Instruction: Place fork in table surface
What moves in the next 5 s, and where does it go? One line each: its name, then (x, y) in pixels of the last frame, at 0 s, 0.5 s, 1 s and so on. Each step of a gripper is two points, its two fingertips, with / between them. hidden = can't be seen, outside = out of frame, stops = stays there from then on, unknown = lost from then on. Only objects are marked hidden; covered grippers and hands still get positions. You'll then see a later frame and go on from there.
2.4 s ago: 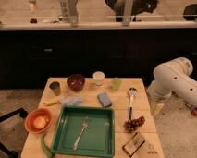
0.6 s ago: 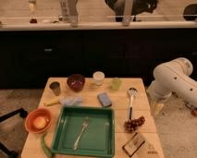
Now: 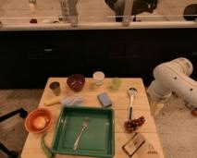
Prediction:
robot's right gripper: (153, 115)/(148, 92) (153, 115)/(148, 92) (153, 115)/(147, 93) (147, 123)/(133, 102) (141, 127)/(123, 108) (132, 131)/(113, 114) (128, 132)/(108, 116) (130, 135)/(111, 118) (121, 134)/(101, 119) (110, 131)/(90, 119) (103, 130)/(84, 120)

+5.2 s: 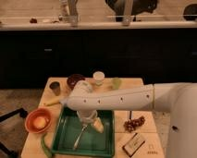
robot's right gripper: (101, 131)/(81, 121) (100, 131)/(80, 122) (98, 131)/(78, 123) (92, 128)/(71, 122) (91, 126)/(71, 121) (94, 126)/(74, 122) (95, 125)/(76, 120) (94, 125)/(75, 121) (93, 125)/(75, 122) (87, 124)/(80, 123) (85, 124)/(84, 123)

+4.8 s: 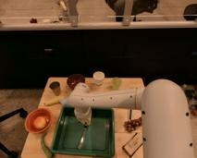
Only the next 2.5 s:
silver fork: (83, 133) (83, 134) (83, 134) (82, 132) (81, 129) (78, 123)
robot's right gripper: (85, 123)/(83, 123) (85, 124)/(83, 123) (84, 124)/(83, 124) (83, 121)/(82, 121) (83, 117)/(81, 117) (80, 112)/(78, 112)

